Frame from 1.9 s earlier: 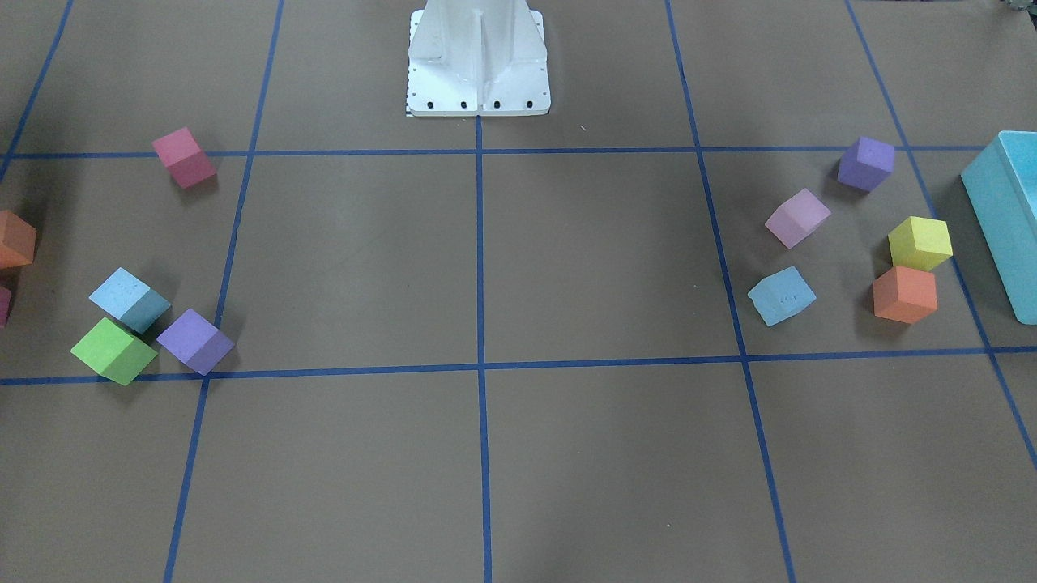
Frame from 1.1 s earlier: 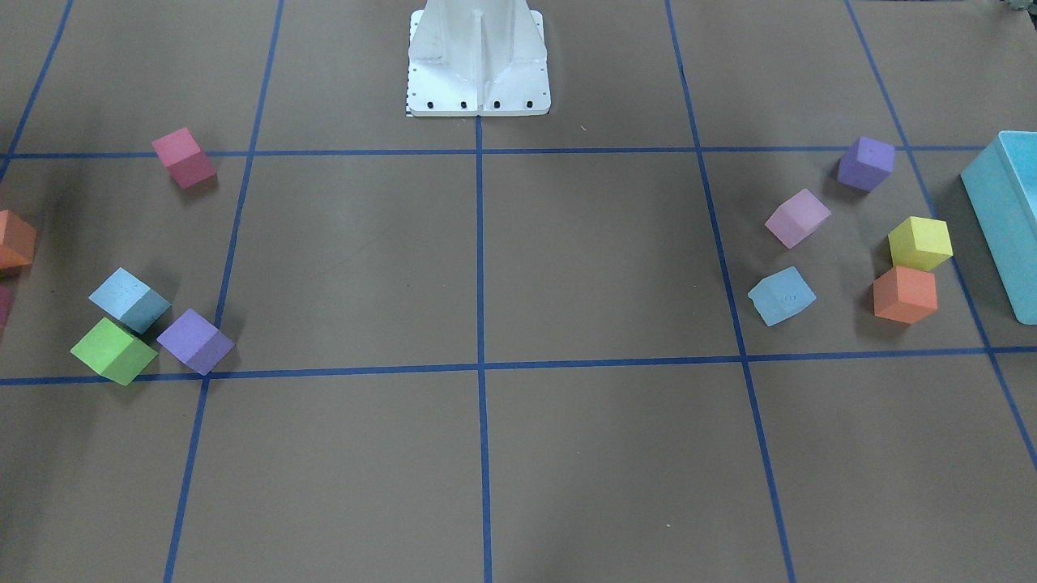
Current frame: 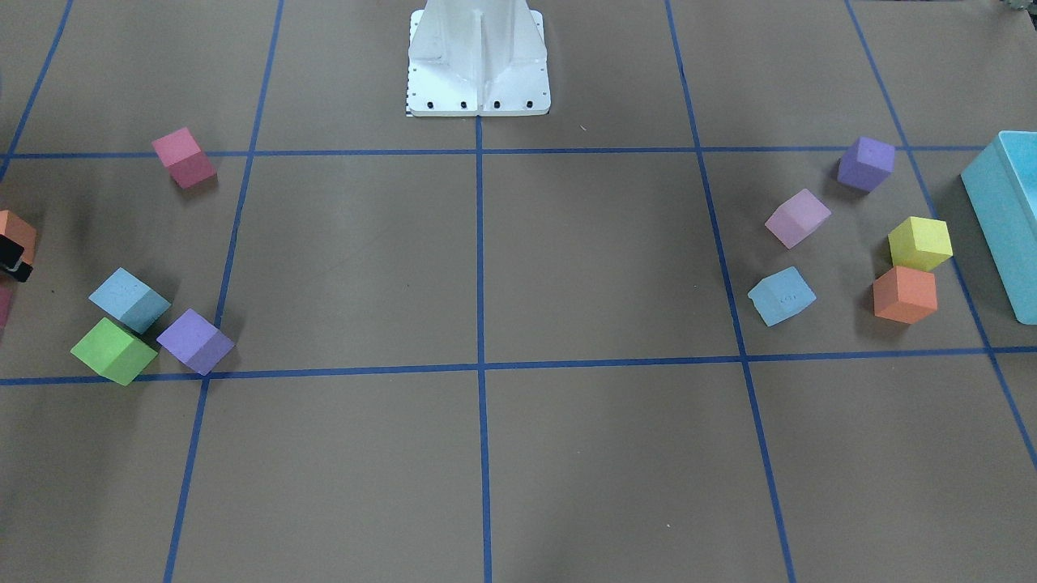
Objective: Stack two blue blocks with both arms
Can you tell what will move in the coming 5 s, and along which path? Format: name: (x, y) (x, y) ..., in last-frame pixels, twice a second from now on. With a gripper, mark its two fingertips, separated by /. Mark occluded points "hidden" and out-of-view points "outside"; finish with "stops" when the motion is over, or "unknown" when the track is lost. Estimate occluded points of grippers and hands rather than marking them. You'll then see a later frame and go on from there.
robot's right gripper: (26, 275)/outside (85, 277)/(23, 268) (113, 286)/(51, 276) (119, 294)/(58, 283) (131, 300)/(71, 286) (122, 302)/(63, 285) (133, 310)/(76, 294) (147, 313)/(92, 297) (142, 309)/(87, 293) (137, 307)/(83, 289) (147, 306)/(98, 289)

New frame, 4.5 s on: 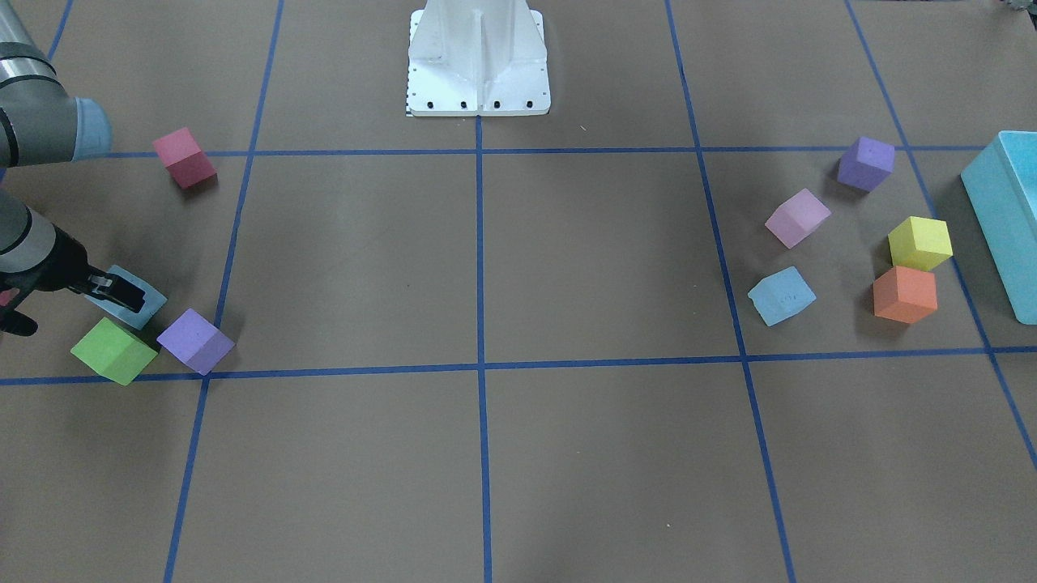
light blue block: (126, 296) (126, 296) (128, 295) (133, 291) (138, 288) (177, 269) (237, 255) (300, 249) (362, 246) (417, 256) (457, 265)
robot's right gripper: (137, 307)/(82, 289) (147, 306)/(98, 289) (148, 308)/(104, 294) (151, 310)/(116, 299) (160, 304)/(125, 296) (187, 275)/(152, 271) (264, 260)/(227, 260) (329, 253)/(289, 257) (387, 242)/(346, 251) (436, 252)/(397, 263) (473, 262)/(436, 272)

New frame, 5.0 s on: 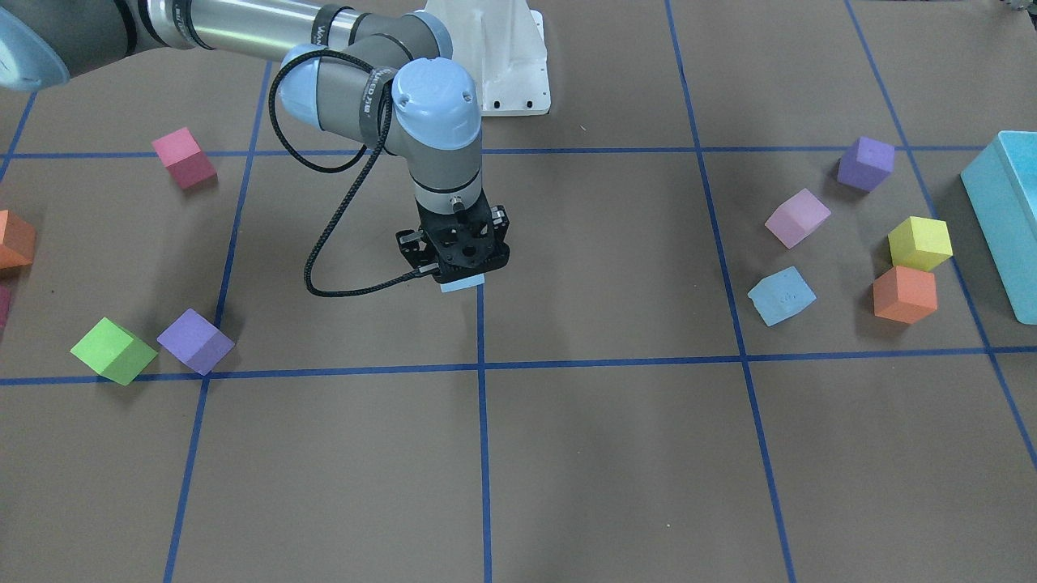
light blue block: (460, 266) (469, 259) (477, 252) (480, 247) stops
robot's left gripper: outside outside outside outside outside outside outside outside (983, 255)/(925, 266) (855, 276)/(800, 288) (828, 297)/(777, 308)
robot's right gripper: (475, 263)/(437, 273) (483, 266)/(445, 273) (496, 255)/(459, 260) (502, 247)/(466, 251) (502, 242)/(467, 246) (506, 241)/(463, 246) (515, 235)/(460, 242) (498, 232)/(437, 243) (387, 244)/(318, 257) (260, 247)/(177, 263) (243, 247)/(160, 264)

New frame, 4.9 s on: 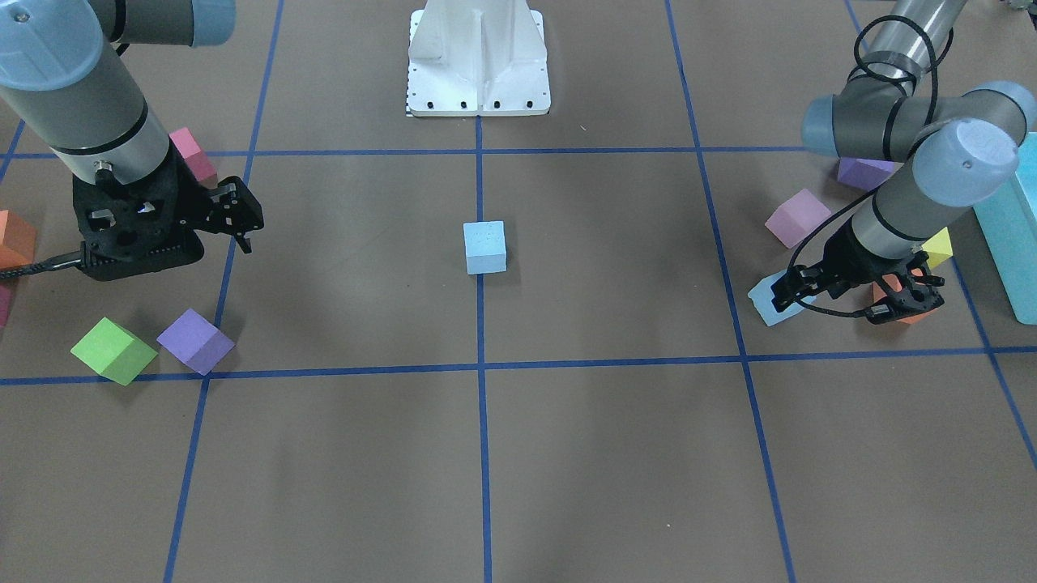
light blue block: (781, 295) (781, 295) (781, 295) (781, 295) (781, 295) (781, 295) (751, 299) (689, 301) (591, 282) (516, 266) (497, 257)
robot's left gripper: (830, 296)/(778, 307) (826, 297)/(775, 310) (816, 293)/(768, 307) (813, 290)/(765, 305) (807, 284)/(759, 298) (792, 288)/(761, 296) (780, 288)/(752, 294) (699, 294)/(667, 298) (587, 266)/(551, 266) (527, 257)/(492, 257) (512, 248)/(478, 247)
robot's right gripper: (244, 248)/(160, 264) (244, 247)/(161, 264) (246, 248)/(163, 265) (250, 247)/(167, 265) (252, 248)/(169, 266) (253, 248)/(170, 266) (247, 249)/(163, 267) (221, 255)/(134, 271) (204, 258)/(116, 273) stops

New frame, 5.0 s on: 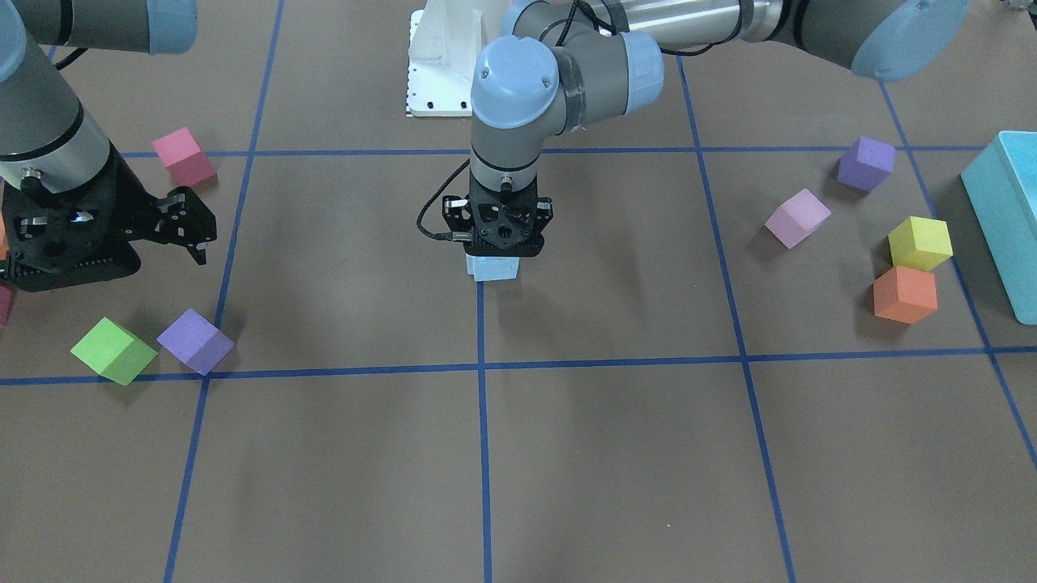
light blue block: (496, 256) (492, 251) (491, 247) (491, 243) (490, 236) (488, 230) (487, 225) stops
robot's left gripper: (511, 247)/(478, 246) (509, 243)/(476, 242) (510, 242)/(477, 241) (511, 236)/(478, 234) (509, 223)/(477, 221) (507, 220)/(474, 218) (506, 220)/(474, 219) (509, 219)/(467, 217) (515, 215)/(460, 212) (527, 209)/(467, 205) (609, 234)/(544, 224)
robot's right gripper: (198, 258)/(110, 273) (198, 258)/(110, 273) (197, 259)/(109, 274) (196, 260)/(109, 274) (195, 260)/(108, 274) (195, 260)/(108, 274) (195, 260)/(108, 274) (195, 260)/(108, 274) (195, 260)/(108, 274) (193, 259)/(106, 273) (98, 269)/(4, 285)

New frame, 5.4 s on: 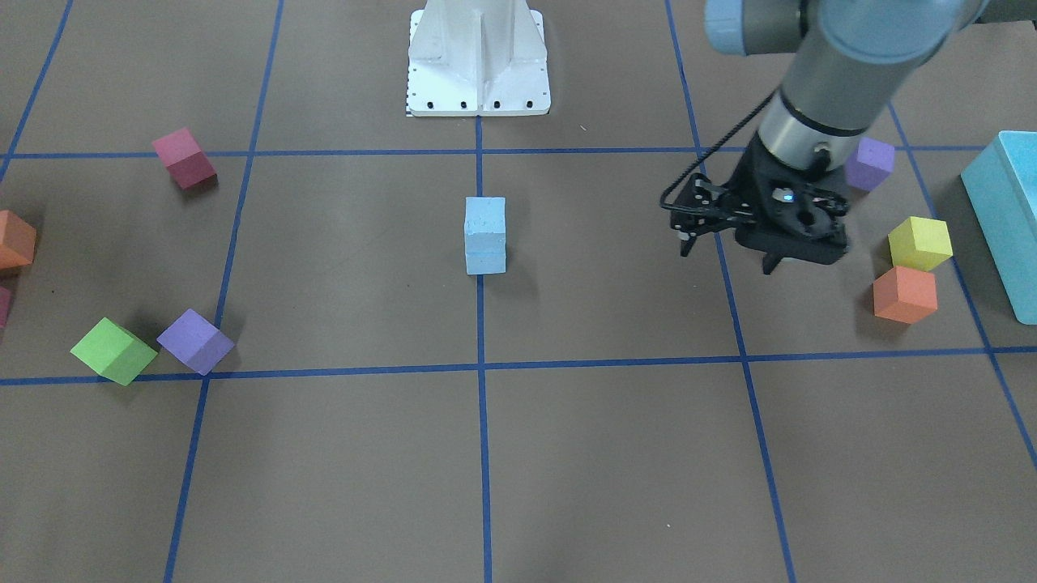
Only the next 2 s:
robot's left gripper: (761, 270)/(687, 253) (976, 290)/(890, 271) outside outside outside

